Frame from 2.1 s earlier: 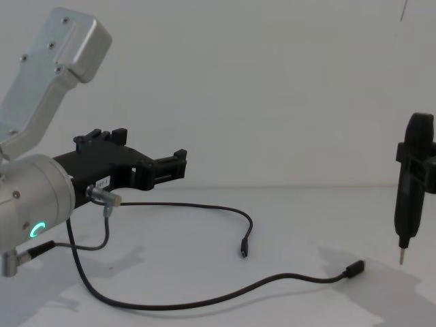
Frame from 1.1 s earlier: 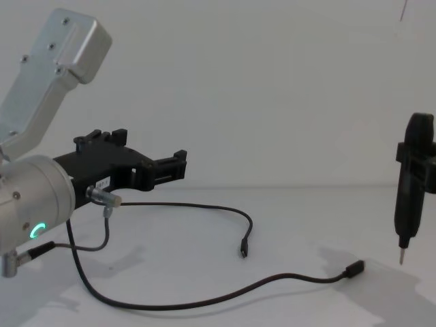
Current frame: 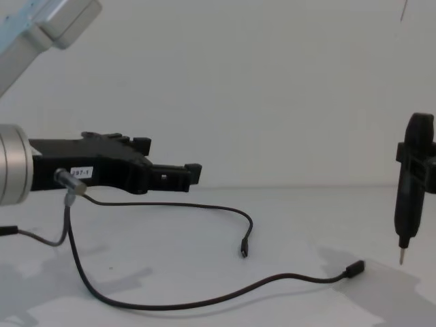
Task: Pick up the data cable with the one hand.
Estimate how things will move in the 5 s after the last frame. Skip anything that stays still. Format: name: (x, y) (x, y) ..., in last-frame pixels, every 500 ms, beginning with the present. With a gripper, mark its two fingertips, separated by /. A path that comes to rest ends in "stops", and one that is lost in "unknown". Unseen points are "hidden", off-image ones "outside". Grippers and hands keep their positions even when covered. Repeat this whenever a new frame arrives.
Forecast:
black tester pen: (413, 183) (413, 183) (413, 183) (413, 183) (413, 183) (413, 183) (413, 183) (413, 183) (413, 183) (411, 185) (402, 189)
left gripper: (196, 173)/(144, 146) (230, 193)/(182, 162) (262, 222)/(216, 188) (290, 250)/(246, 217) (312, 275)/(272, 242) (320, 286)/(285, 253) (313, 282)/(289, 259) (306, 277)/(293, 264) (301, 274)/(296, 268) (299, 271)/(296, 267) (296, 264)/(293, 259)
right gripper: (409, 161)/(402, 152) (409, 161)/(402, 152) (409, 161)/(402, 152) (409, 161)/(402, 152) (409, 161)/(402, 152) (409, 161)/(402, 152) (409, 161)/(402, 152) (409, 161)/(402, 152) (409, 161)/(402, 152) (407, 164)/(400, 154) (400, 168)/(393, 158)

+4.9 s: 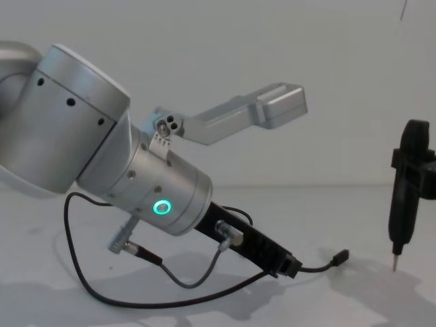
black data cable: (185, 260) (183, 253) (181, 250) (181, 245) (182, 243) (184, 240) stops
black tester pen: (407, 189) (381, 189) (381, 133) (384, 127) (388, 123) (392, 119) (396, 117) (399, 116) (398, 115) (395, 114) (392, 114)
left gripper: (297, 268)/(294, 264) (292, 245)/(289, 240) (287, 238)/(283, 232) (286, 229)/(282, 223) (287, 222)/(284, 215) (289, 214)/(286, 208) (290, 211)/(287, 205) stops
right gripper: (405, 168)/(397, 159) (381, 166)/(375, 157) (380, 106)/(375, 101) (384, 99)/(379, 95) (388, 95)/(384, 91) (392, 91)/(388, 88) (396, 89)/(392, 86) (399, 88)/(395, 84) (398, 87)/(394, 83) (395, 86)/(391, 83) (392, 85)/(388, 82)

